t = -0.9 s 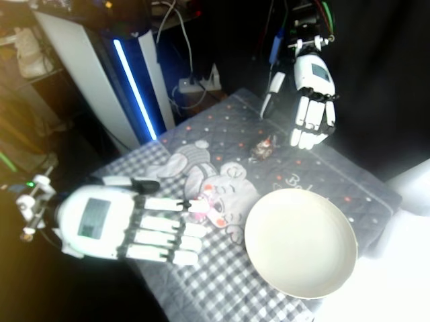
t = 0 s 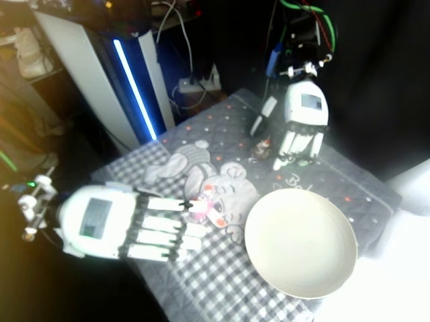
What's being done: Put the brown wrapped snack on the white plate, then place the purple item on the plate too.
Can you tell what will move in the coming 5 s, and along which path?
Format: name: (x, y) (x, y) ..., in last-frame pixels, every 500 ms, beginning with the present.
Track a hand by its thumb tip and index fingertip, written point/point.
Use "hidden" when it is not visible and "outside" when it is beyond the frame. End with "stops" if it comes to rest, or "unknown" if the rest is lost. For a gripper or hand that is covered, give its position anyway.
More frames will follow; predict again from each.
brown wrapped snack: (262, 150) (273, 154) (288, 176) (300, 228) (302, 238) (302, 238) (302, 238) (302, 238) hidden hidden hidden
left robot hand: (157, 197)/(207, 206) (159, 198)/(208, 207) (164, 199)/(210, 210) (168, 191)/(212, 200) (170, 183)/(214, 192) (178, 186)/(218, 193) (187, 192)/(221, 195) (196, 198)/(225, 198) (217, 193)/(268, 202) (238, 188)/(311, 206) (259, 183)/(353, 211)
right robot hand: (252, 135)/(275, 168) (265, 147)/(286, 168) (281, 172)/(302, 186) (280, 170)/(329, 210) (262, 136)/(302, 174) (259, 126)/(296, 160) (260, 122)/(298, 155) (261, 119)/(300, 150) (260, 121)/(299, 152) (259, 122)/(298, 154) (258, 124)/(296, 156)

